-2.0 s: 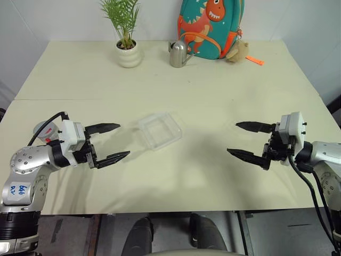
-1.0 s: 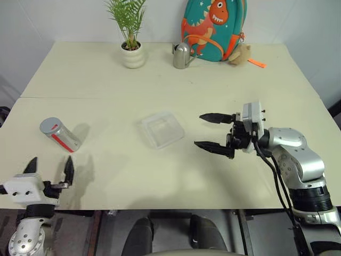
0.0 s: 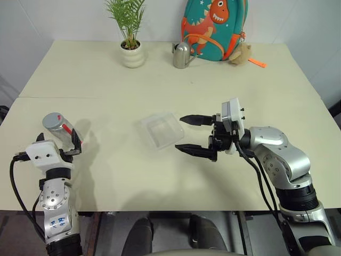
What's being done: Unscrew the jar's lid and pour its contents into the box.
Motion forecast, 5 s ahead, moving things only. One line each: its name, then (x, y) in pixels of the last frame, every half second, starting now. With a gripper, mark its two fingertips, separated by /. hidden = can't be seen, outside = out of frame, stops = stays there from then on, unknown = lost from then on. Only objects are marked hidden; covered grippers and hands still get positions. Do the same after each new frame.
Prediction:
silver jar with red stripe: (64, 132) (64, 131) (64, 130) (62, 131) (67, 128) (85, 125) (97, 125) (97, 128) (97, 127) (103, 120) (117, 101)
grey lid with red arrow: (53, 121) (54, 120) (52, 119) (51, 120) (58, 117) (77, 114) (90, 114) (90, 118) (90, 116) (96, 108) (110, 87)
left gripper: (43, 133)/(73, 128) (50, 135)/(79, 127) (47, 127)/(74, 117) (49, 128)/(71, 119) (56, 122)/(74, 114) (75, 117)/(95, 114) (90, 115)/(111, 118) (91, 118)/(119, 124) (86, 118)/(113, 119) (96, 110)/(116, 112) (117, 91)/(134, 98)
right gripper: (179, 119)/(174, 146) (179, 119)/(174, 146) (177, 119)/(173, 146) (177, 118)/(172, 145) (177, 119)/(172, 145) (178, 120)/(172, 145) (178, 120)/(172, 145) (178, 120)/(171, 145) (178, 120)/(171, 145) (174, 110)/(166, 136) (164, 85)/(153, 115)

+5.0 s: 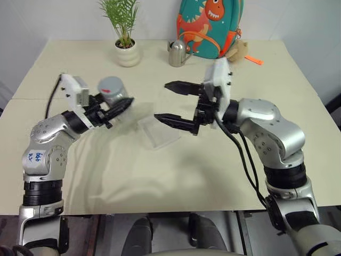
silver jar with red stripe: (117, 101) (148, 118) (151, 120) (162, 126) (159, 126) (151, 121) (152, 121) (153, 121) (153, 120) stops
grey lid with red arrow: (110, 87) (144, 105) (148, 107) (160, 112) (157, 113) (149, 106) (150, 107) (150, 107) (150, 106) stops
left gripper: (117, 91)/(134, 98) (151, 108)/(158, 123) (156, 109)/(166, 125) (174, 114)/(178, 133) (170, 114)/(175, 133) (165, 108)/(167, 125) (166, 108)/(169, 125) (166, 109)/(169, 125) (166, 108)/(169, 124) (166, 106)/(169, 122) (164, 106)/(168, 121)
right gripper: (164, 85)/(153, 115) (140, 86)/(127, 113) (140, 94)/(131, 113) (144, 101)/(148, 126) (145, 100)/(148, 130) (148, 90)/(146, 123) (161, 84)/(158, 115) (181, 76)/(175, 104) (176, 80)/(171, 106) (158, 84)/(154, 112) (164, 85)/(159, 113)

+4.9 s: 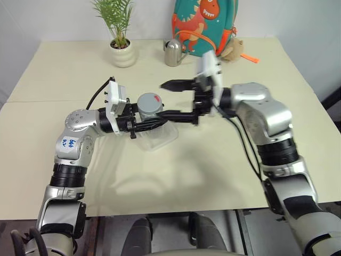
silver jar with red stripe: (152, 118) (152, 119) (155, 121) (156, 121) (155, 123) (154, 125) (154, 125) (155, 124) (152, 123) stops
grey lid with red arrow: (150, 103) (150, 106) (153, 106) (154, 108) (153, 110) (152, 112) (152, 112) (152, 111) stops
left gripper: (164, 105)/(168, 120) (165, 108)/(168, 123) (167, 108)/(170, 124) (168, 110)/(171, 125) (167, 112)/(170, 127) (166, 113)/(169, 129) (166, 114)/(169, 129) (166, 113)/(170, 128) (164, 112)/(168, 127) stops
right gripper: (160, 86)/(155, 114) (181, 81)/(175, 107) (145, 86)/(138, 115) (149, 88)/(142, 115) (150, 89)/(144, 117) (148, 89)/(142, 118) (144, 92)/(139, 120) (147, 93)/(143, 120) (164, 87)/(159, 113) (155, 81)/(153, 108) (142, 94)/(142, 122)

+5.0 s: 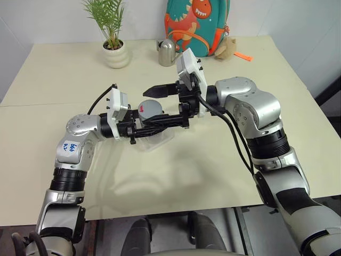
silver jar with red stripe: (152, 123) (152, 124) (146, 120) (138, 110) (128, 98) (125, 87) (134, 83) (138, 84) (107, 86) (79, 105) (74, 115)
grey lid with red arrow: (150, 110) (154, 96) (186, 112) (207, 130) (208, 132) (208, 132) (211, 133) (210, 133) (210, 132) (208, 132) (206, 131)
left gripper: (164, 111)/(168, 127) (164, 113)/(167, 128) (157, 109)/(162, 123) (150, 99)/(155, 113) (138, 88)/(143, 101) (132, 86)/(138, 81) (144, 83)/(151, 81) (148, 81)/(155, 85) (115, 88)/(112, 76) (70, 100)/(90, 98) (67, 111)/(89, 113)
right gripper: (142, 94)/(142, 122) (148, 84)/(146, 105) (184, 103)/(177, 116) (214, 114)/(202, 127) (216, 106)/(204, 126) (213, 104)/(203, 126) (211, 104)/(200, 126) (208, 104)/(197, 125) (203, 109)/(194, 131) (200, 113)/(192, 137) (199, 112)/(192, 137)

